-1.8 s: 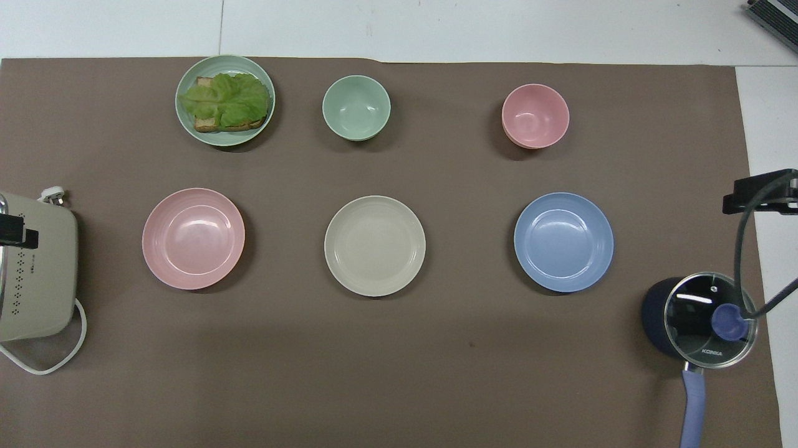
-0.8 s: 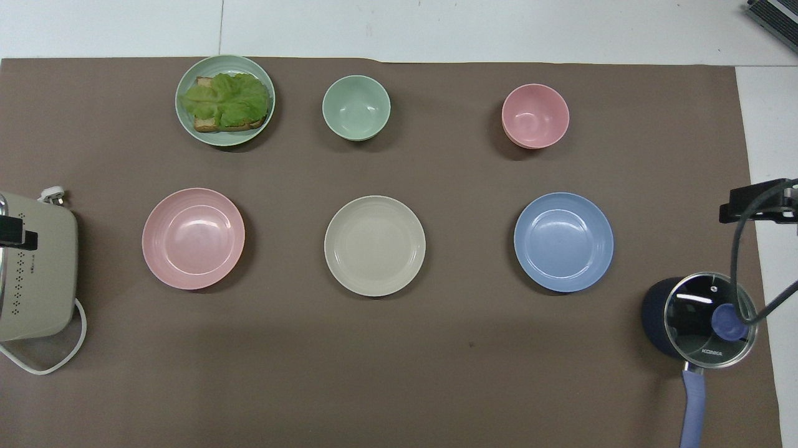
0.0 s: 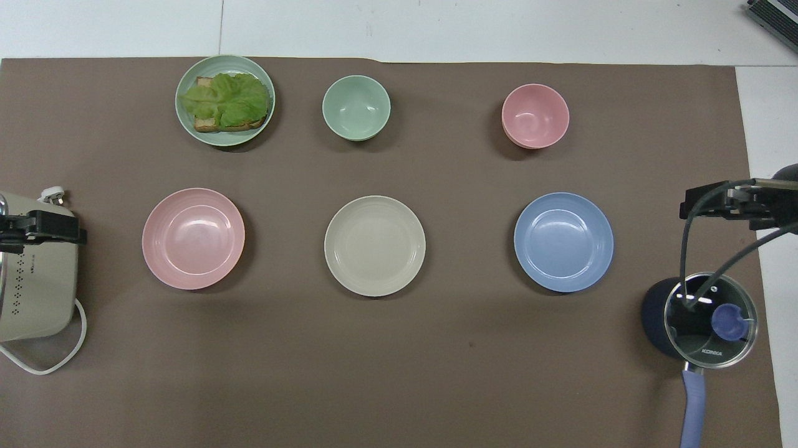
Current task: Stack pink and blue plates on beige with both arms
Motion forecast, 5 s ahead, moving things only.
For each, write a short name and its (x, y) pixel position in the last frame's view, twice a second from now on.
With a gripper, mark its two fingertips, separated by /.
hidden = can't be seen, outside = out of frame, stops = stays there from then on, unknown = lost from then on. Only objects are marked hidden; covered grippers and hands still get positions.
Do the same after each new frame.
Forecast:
pink plate: (193, 238) (193, 238) (193, 238) (193, 238) (193, 238) (194, 238) (196, 237) (256, 240) (303, 241) (340, 242) (376, 244)
robot's left gripper: (94, 234)/(37, 243) (137, 242)/(89, 251) (154, 244)/(109, 252) (164, 244)/(121, 251) (152, 247)/(143, 248) (144, 243)/(141, 243) (140, 240)/(137, 241) (205, 242)/(202, 242) (273, 241)/(271, 242) (317, 241)/(314, 242) (326, 247)/(324, 248)

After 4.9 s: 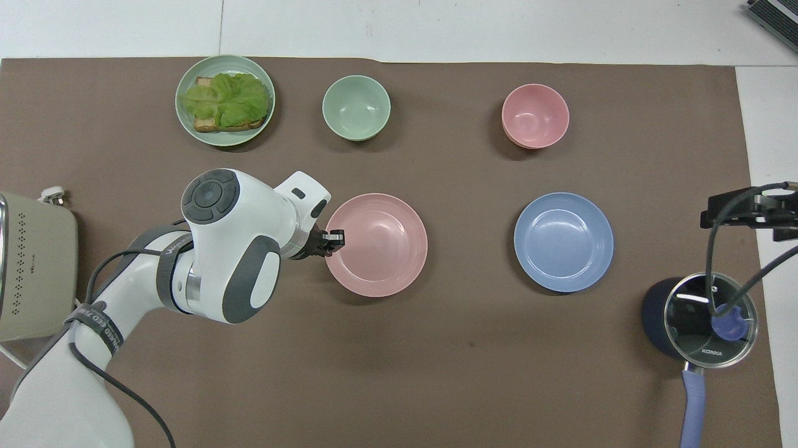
blue plate: (564, 241) (564, 241) (564, 241) (564, 241) (564, 241) (564, 241) (568, 245) (570, 248) (540, 248) (484, 250) (417, 263)
robot's left gripper: (326, 247)/(324, 248) (338, 243)/(310, 247) (286, 226)/(239, 232) (176, 206)/(123, 211) (120, 200)/(58, 205) (89, 208)/(18, 213) stops
robot's right gripper: (776, 232)/(707, 220) (770, 229)/(702, 218) (737, 224)/(676, 214) (708, 222)/(651, 216) (656, 227)/(610, 226) (638, 246)/(596, 247) (618, 249)/(611, 249) (620, 245)/(617, 245) (581, 232)/(578, 232) (513, 241)/(511, 242) (467, 248)/(465, 248)

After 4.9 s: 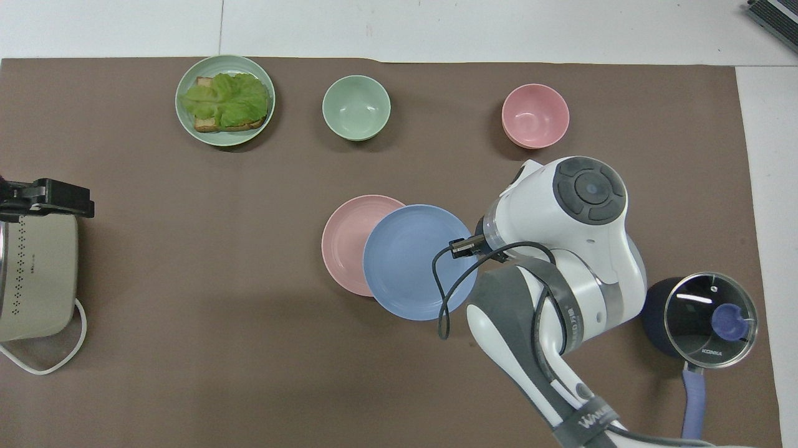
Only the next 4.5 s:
blue plate: (420, 263) (389, 263) stops
robot's right gripper: (470, 249)/(467, 249) (438, 252)/(436, 253) (435, 255)/(432, 255) (439, 252)/(431, 253) (458, 233)/(415, 239) (525, 194)/(476, 198) (609, 189)/(554, 187) (696, 212)/(634, 199) outside/(746, 217) outside/(788, 234)

